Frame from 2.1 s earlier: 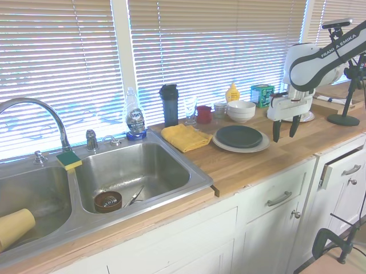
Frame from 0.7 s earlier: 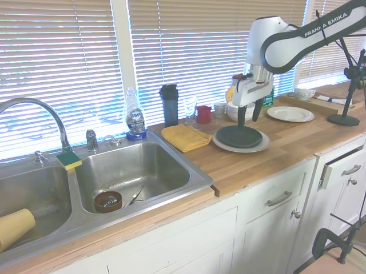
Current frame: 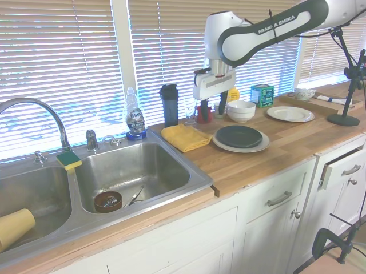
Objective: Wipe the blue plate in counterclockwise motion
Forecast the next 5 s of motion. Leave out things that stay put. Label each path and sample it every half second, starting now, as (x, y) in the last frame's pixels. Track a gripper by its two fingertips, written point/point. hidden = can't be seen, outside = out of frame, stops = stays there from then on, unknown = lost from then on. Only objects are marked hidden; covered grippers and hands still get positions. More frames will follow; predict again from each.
gripper: (221, 114)/(207, 120) (213, 120)/(200, 129) (211, 123)/(201, 136) (214, 128)/(206, 143) (211, 134)/(204, 150) (202, 131)/(195, 147) (201, 129)/(194, 143) (201, 129)/(193, 144) (200, 135)/(195, 143) (198, 141)/(197, 143) (200, 142)/(200, 142)

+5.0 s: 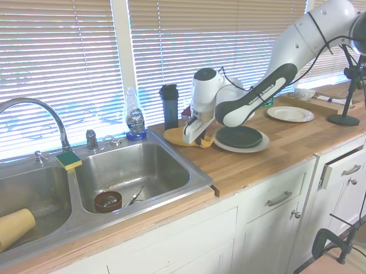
yellow cloth: (189, 136) (201, 130) (213, 120) (232, 114) (243, 123) (244, 130) (241, 132) (235, 133) (239, 135) (246, 134) (241, 131)
gripper: (200, 142)/(200, 142) (210, 123)/(210, 123) (224, 104)/(224, 104) (242, 104)/(242, 104) (259, 107)/(259, 107) (253, 123)/(253, 123) (248, 126)/(248, 126) (237, 130)/(237, 130) (244, 132)/(244, 132) (258, 132)/(258, 132) (247, 126)/(247, 126)

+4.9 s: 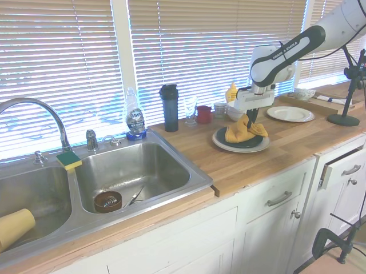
yellow cloth: (244, 131) (232, 132) (233, 135) (241, 134) (239, 128) (238, 120) (228, 116) (220, 118) (214, 135) (213, 151) (215, 153)
gripper: (250, 128)/(250, 128) (233, 128)/(233, 128) (243, 135)/(243, 135) (252, 135)/(252, 135) (249, 126)/(249, 126) (248, 107)/(248, 107) (237, 97)/(237, 97) (228, 96)/(228, 96) (221, 113)/(221, 113) (218, 136)/(218, 136) (222, 153)/(222, 153)

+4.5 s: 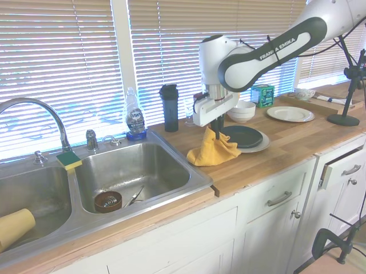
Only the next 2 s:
yellow cloth: (213, 151) (215, 153) (218, 156) stops
gripper: (218, 136)/(218, 136) (222, 153)/(222, 153) (229, 152)/(229, 152) (233, 150)/(228, 154) (244, 142)/(234, 148)

